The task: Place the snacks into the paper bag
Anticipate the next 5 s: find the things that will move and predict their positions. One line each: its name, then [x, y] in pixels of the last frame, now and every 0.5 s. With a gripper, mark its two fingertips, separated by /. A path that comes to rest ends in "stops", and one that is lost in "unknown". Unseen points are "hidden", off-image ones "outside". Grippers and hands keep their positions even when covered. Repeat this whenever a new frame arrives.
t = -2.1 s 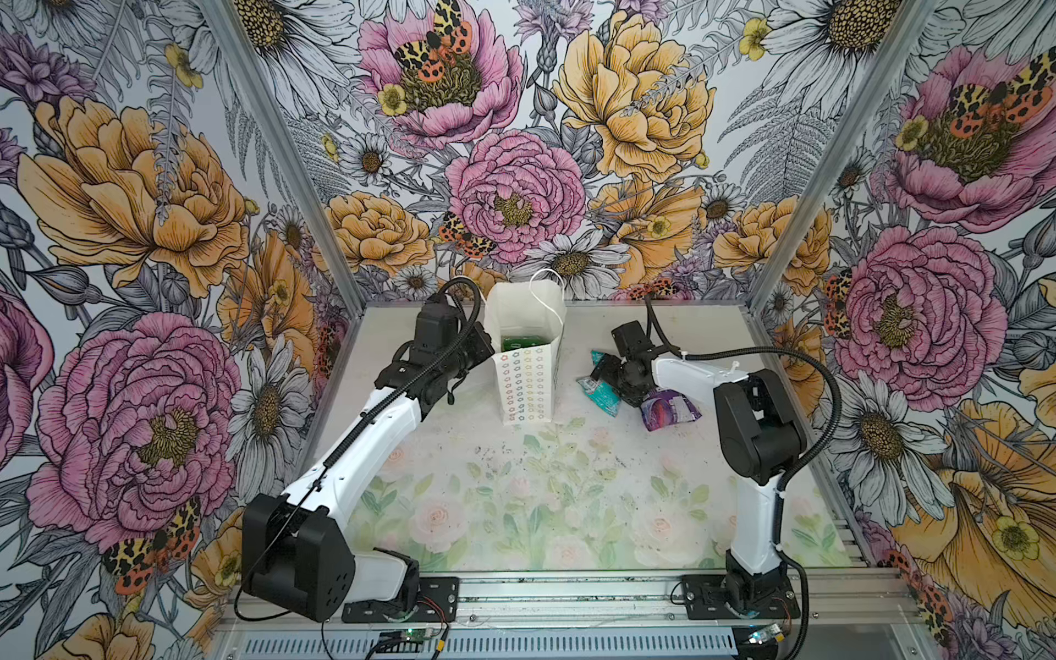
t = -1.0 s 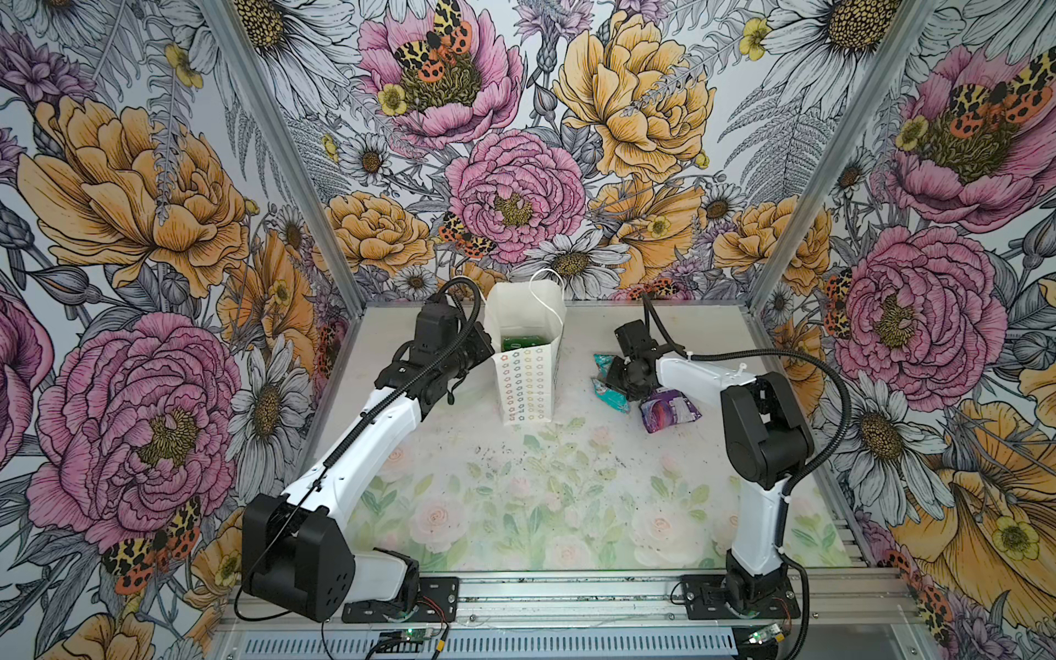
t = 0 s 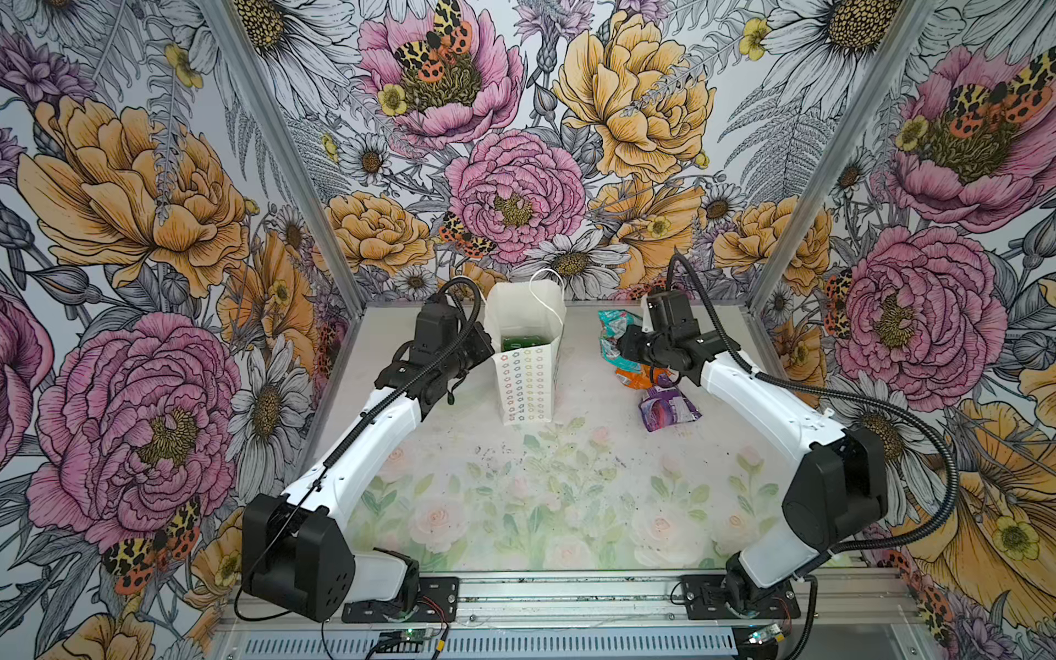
teal snack packet: [622, 340] [566, 309] [510, 279] [492, 274] [496, 280] [508, 295] [511, 309] [510, 314] stops
robot's right gripper: [619, 343]/[626, 345] [584, 299]/[590, 299] [514, 278]/[520, 276] [497, 279]/[503, 278] [509, 288]/[514, 286] [521, 303]/[526, 301] [524, 317]/[529, 316] [524, 320]/[529, 319] [523, 325]/[529, 324] stops

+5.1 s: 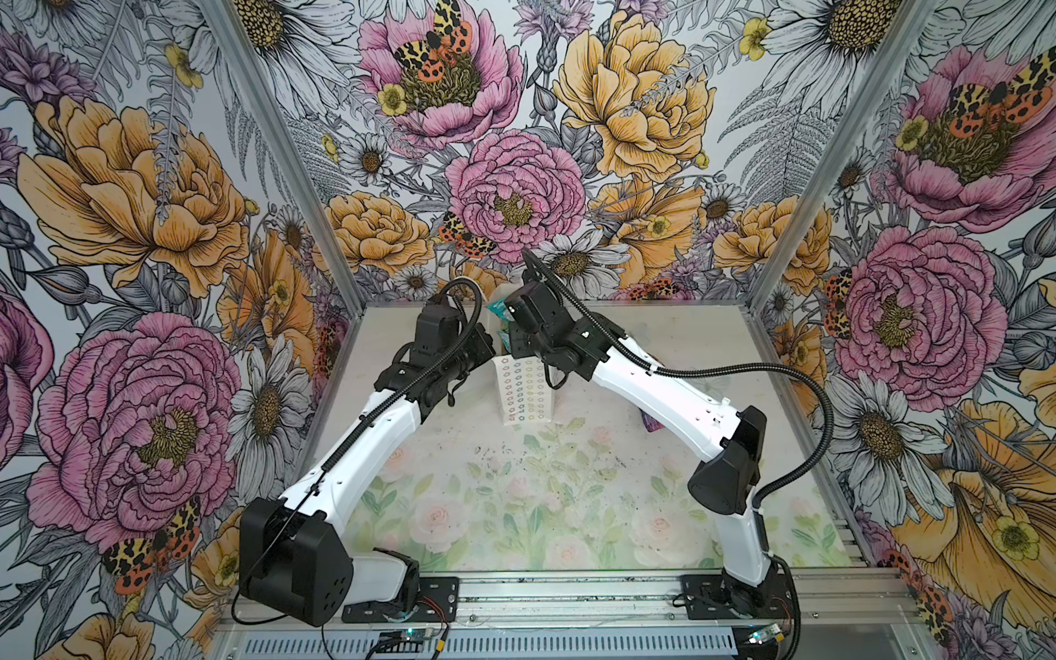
robot's right gripper: [523, 329]/[529, 328] [524, 330]/[529, 329] [524, 330]/[530, 329] [522, 330]/[532, 329] [520, 330]/[537, 327] [517, 330]/[536, 326] [529, 315]/[558, 308] [574, 333]/[614, 324] [646, 356]/[694, 364] [676, 386]/[707, 421] [670, 389]/[688, 429]

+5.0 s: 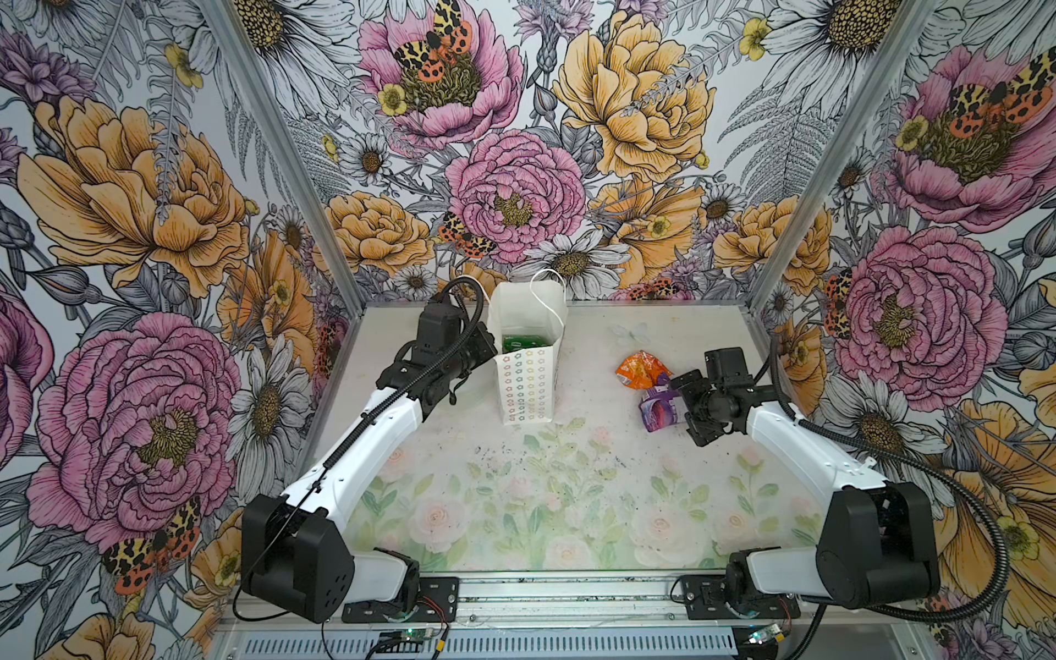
purple snack packet: [668, 408] [668, 407] [666, 405] [663, 403] [665, 406] [670, 411] [671, 411] [666, 402] [660, 394] [653, 387] [647, 380]
robot's right gripper: [670, 389]/[688, 429] [661, 393]/[679, 433] [660, 393]/[677, 432] [658, 391]/[675, 429] [660, 399]/[674, 427] [675, 411]/[681, 421] [684, 412]/[685, 413] [677, 400]/[677, 400] [670, 393]/[670, 394] [664, 389]/[665, 390] [653, 382]/[653, 382]

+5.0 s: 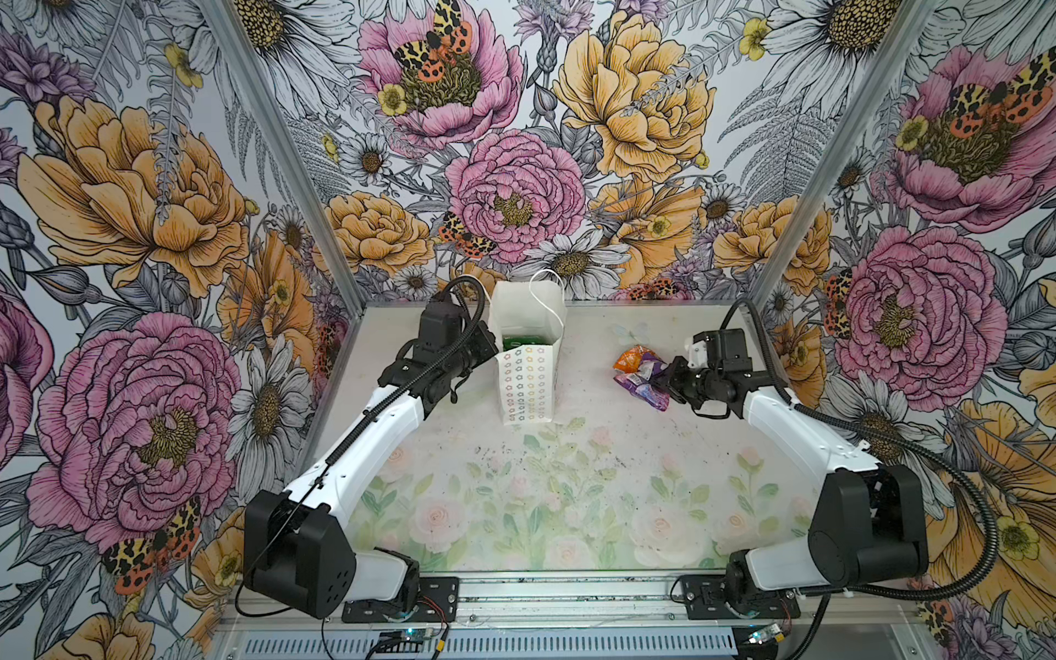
purple snack packet: [647, 380] [640, 372] [628, 365] [616, 359] [602, 351] [584, 323] [554, 292] [525, 259] [510, 238] [502, 234] [501, 240]
robot's right gripper: [652, 381]/[652, 382] [643, 373]/[643, 374] [631, 365]/[631, 365] [619, 357]/[619, 357] [607, 353]/[607, 353] [591, 322]/[591, 321] [559, 295]/[559, 295] [531, 262]/[532, 262] [518, 243]/[518, 242] [511, 230]/[511, 230] [507, 239]/[507, 239]

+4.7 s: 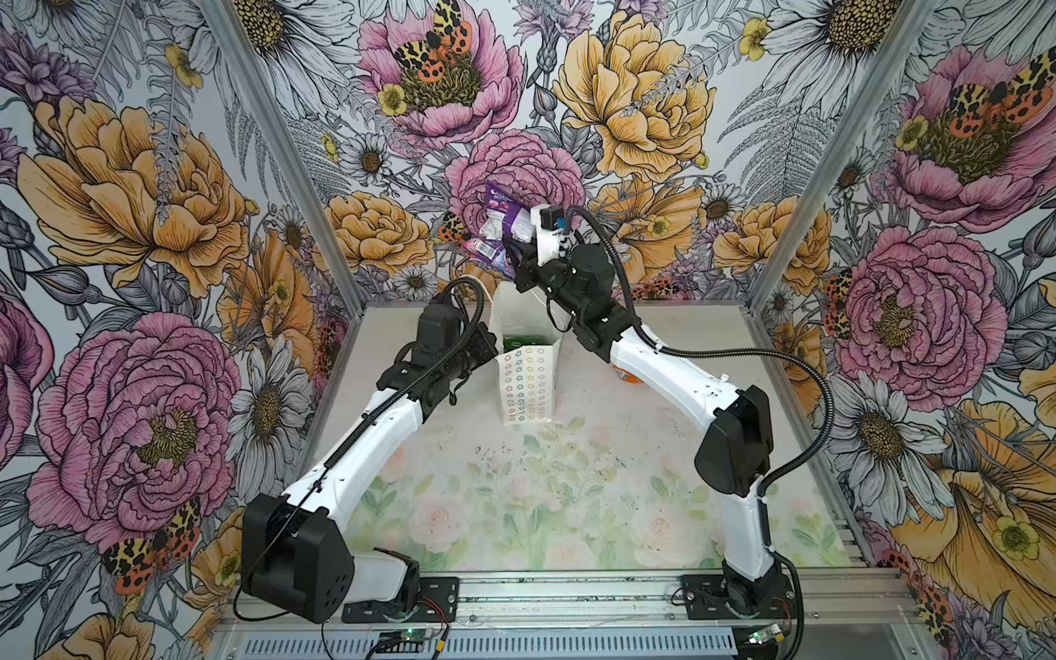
purple snack packet: [500, 233] [502, 244] [510, 257] [519, 271] [523, 285] [527, 293] [527, 299] [524, 305] [523, 313] [528, 328] [529, 332]
robot's right gripper: [508, 237]/[508, 236] [507, 249]/[507, 249] [514, 262]/[514, 262] [522, 276]/[522, 276] [529, 287]/[529, 287] [534, 292]/[534, 292] [533, 299]/[533, 299] [530, 307]/[532, 305] [528, 309]/[532, 306] [531, 303]/[540, 296] [545, 289]/[560, 278]

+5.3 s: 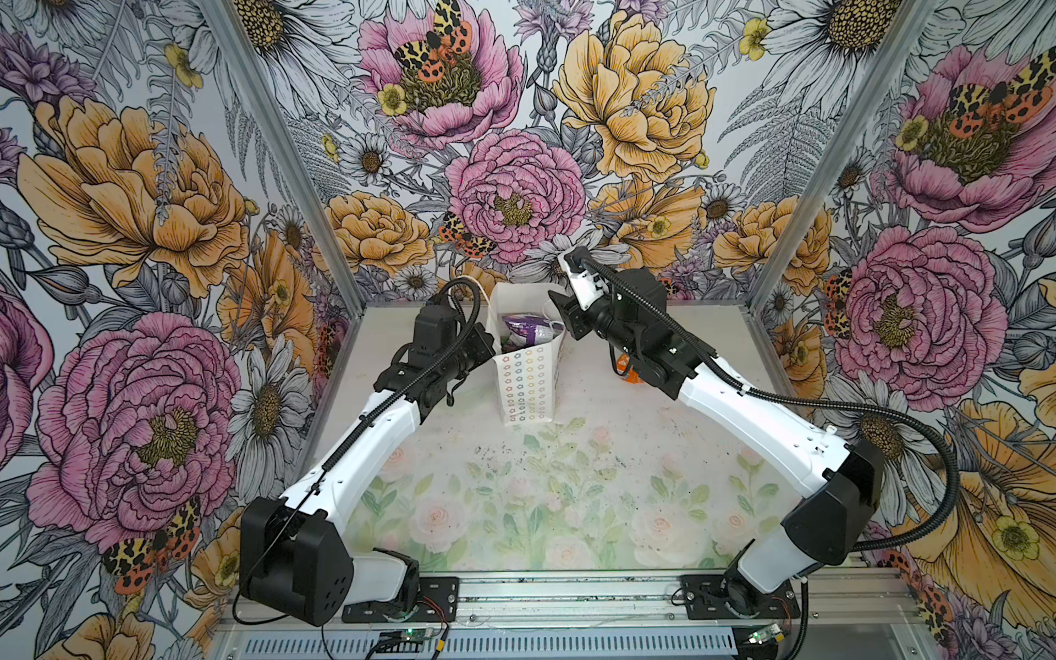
purple snack packet: [530, 332] [528, 332] [500, 337] [495, 339] [536, 333] stops
white dotted paper bag: [526, 351] [525, 351] [502, 351] [503, 351] [535, 348] stops
robot's left gripper: [493, 339]/[493, 339] [490, 339]/[490, 339] [452, 355]/[452, 355] [461, 356]/[461, 356] [503, 335]/[503, 335] stops
robot's right gripper: [550, 293]/[568, 280] [557, 306]/[575, 293] [556, 314]/[574, 301] [556, 314]/[574, 300] [561, 314]/[580, 301] [567, 304]/[584, 291] stops

